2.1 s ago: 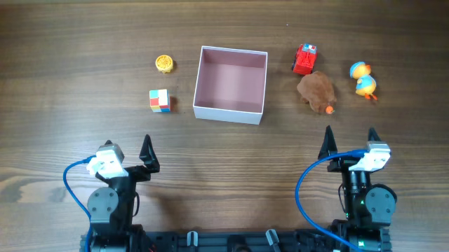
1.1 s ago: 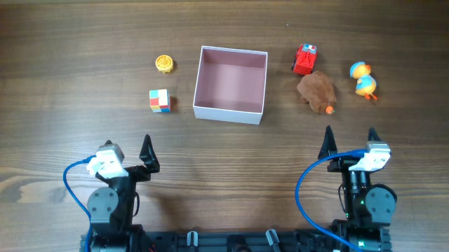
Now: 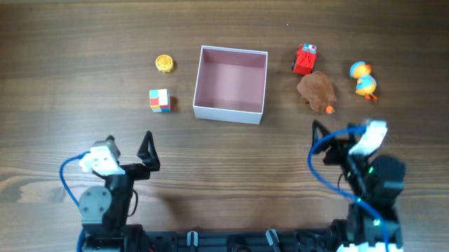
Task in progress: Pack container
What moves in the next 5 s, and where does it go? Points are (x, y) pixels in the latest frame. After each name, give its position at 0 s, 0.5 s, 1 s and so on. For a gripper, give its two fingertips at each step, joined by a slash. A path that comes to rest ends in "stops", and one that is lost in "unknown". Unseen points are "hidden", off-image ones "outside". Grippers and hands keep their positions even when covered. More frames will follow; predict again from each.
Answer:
red toy truck: (304, 59) (304, 59) (304, 59) (304, 59) (304, 59) (304, 59) (304, 59) (299, 46) (275, 48) (247, 74) (244, 78)
robot's left gripper: (114, 138)/(149, 134) (103, 109)/(142, 98) (103, 109)/(142, 97) (106, 111)/(144, 99) stops
robot's right gripper: (316, 123)/(347, 125) (330, 40)/(366, 43) (303, 38)/(336, 47) (296, 41)/(329, 52) (304, 25)/(339, 32) (292, 53)/(323, 59) (298, 58)/(315, 61) (300, 58)/(312, 61) (253, 38)/(269, 37) (241, 80)/(254, 80) (237, 75)/(259, 74)

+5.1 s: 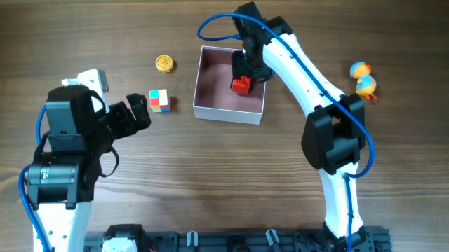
red toy truck: (243, 79) (245, 79) (249, 79) (250, 80) (253, 78) stops
multicolored puzzle cube: (160, 101) (160, 101) (160, 101) (160, 101) (160, 101) (160, 101) (160, 101) (159, 101) (163, 87) hidden hidden
robot's left gripper: (106, 111)/(144, 99) (106, 112)/(144, 100) (106, 114)/(144, 102) (106, 114)/(144, 102) (106, 114)/(144, 102) (105, 111)/(143, 100) (128, 86)/(162, 75) (143, 108)/(174, 104) (154, 106)/(165, 105) (230, 44)/(244, 50) (223, 72)/(235, 76)
robot's right gripper: (238, 75)/(258, 74) (217, 79)/(217, 79) (239, 77)/(240, 77) (237, 69)/(237, 69) (246, 64)/(246, 64) (281, 33)/(284, 33) (344, 52)/(359, 58) stops

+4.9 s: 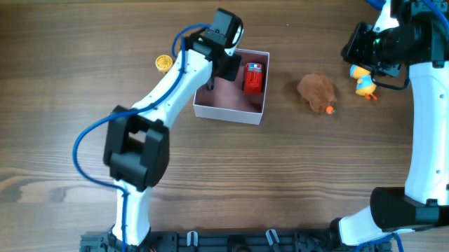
white box with pink interior: (232, 84) (233, 85) (233, 85) (233, 85) (228, 84) (227, 84) (227, 84) (227, 84) (227, 84) (227, 84) (220, 83)
red toy truck: (253, 78) (256, 78) (254, 78) (254, 78) (249, 79) (249, 79) (249, 79) (249, 79) (249, 79) (249, 79) (243, 80)
small round yellow toy: (164, 64) (164, 64) (164, 64) (164, 64) (164, 64) hidden hidden (165, 64) (164, 62) hidden (203, 73)
robot's left gripper: (220, 64)/(233, 68) (219, 73)/(248, 81) (172, 45)/(210, 49) (137, 38)/(171, 34) (153, 51)/(183, 50) (158, 66)/(181, 66) (160, 66)/(177, 66) (161, 61)/(176, 61) (157, 49)/(171, 49) (217, 62)/(231, 67) (198, 64)/(217, 69)
robot's right gripper: (344, 53)/(358, 59) (343, 54)/(357, 60) (334, 57)/(334, 57) (280, 82)/(280, 82) (265, 84)/(267, 84) (266, 88)/(268, 88) (267, 90)/(269, 90) (268, 92)/(270, 92) (287, 79)/(287, 79) (321, 55)/(323, 55) (321, 56)/(324, 56)

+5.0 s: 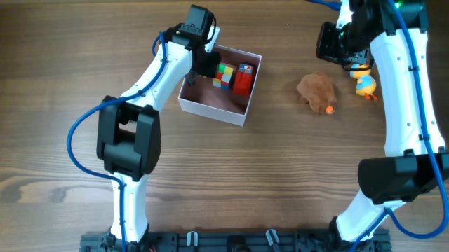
white box with pink interior: (220, 83) (218, 87) (217, 98) stops
red toy truck: (243, 80) (240, 82) (237, 89) stops
multicolored puzzle cube: (224, 76) (221, 80) (217, 90) (215, 94) stops
small round yellow toy: (203, 72) (203, 77) hidden hidden (194, 99) stops
yellow and blue toy duck: (363, 80) (363, 80) (363, 80) (363, 80) (363, 80) (363, 80) (361, 82) (306, 67) (231, 71) (202, 87) (198, 90)
robot's left gripper: (199, 64)/(215, 69) (203, 91)/(207, 92) (202, 125)/(202, 125) (189, 108)/(204, 110) (91, 73)/(130, 53) (93, 73)/(132, 53) (93, 73)/(132, 53) (93, 73)/(132, 53) (91, 73)/(131, 53) (67, 77)/(107, 55) (66, 77)/(106, 55)
robot's right gripper: (321, 56)/(324, 56) (321, 56)/(324, 57) (321, 59)/(324, 59) (321, 53)/(340, 58) (379, 61)/(406, 72) (360, 74)/(383, 83) (363, 85)/(364, 85) (330, 44)/(330, 45) (209, 82)/(209, 82) (202, 88)/(205, 88) (187, 90)/(205, 92)

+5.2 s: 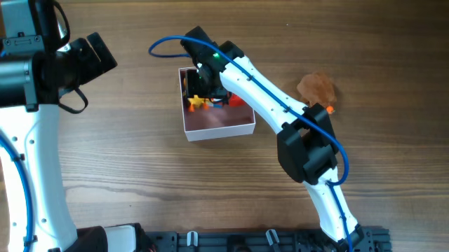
brown plush animal: (317, 92) (317, 92) (317, 92) (314, 92) (263, 105) (222, 116) (221, 120) stops
robot's left gripper: (66, 77)/(106, 55) (66, 77)/(106, 55) (66, 78)/(106, 56) (66, 78)/(106, 56) (66, 78)/(106, 56) (66, 78)/(106, 56) (66, 77)/(106, 55) (66, 77)/(106, 55) (66, 78)/(106, 56) (111, 67)/(152, 59) (116, 81)/(159, 78)
robot's right gripper: (192, 93)/(210, 93) (324, 37)/(352, 50) (308, 94)/(332, 100) (316, 97)/(317, 97) (243, 88)/(245, 85) (226, 128)/(236, 112) (223, 124)/(239, 101) (226, 115)/(226, 115) (223, 114)/(224, 113) (295, 19)/(336, 21) (322, 54)/(363, 63)

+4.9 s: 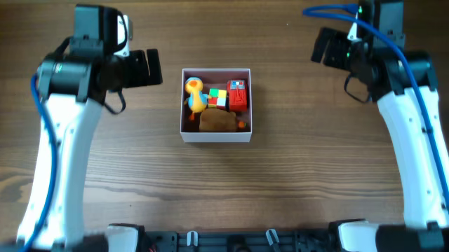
robot's left gripper: (117, 72)/(158, 67) (95, 150)/(142, 151) (98, 161)/(142, 160) (98, 161)/(142, 160) (97, 161)/(142, 160) (97, 161)/(142, 160) (97, 163)/(142, 162) (97, 135)/(140, 134) (114, 134)/(151, 134) stops
robot's right gripper: (318, 44)/(358, 53) (335, 128)/(373, 139) (332, 130)/(368, 143) (335, 136)/(372, 147) (327, 123)/(365, 123) (317, 129)/(355, 127) stops

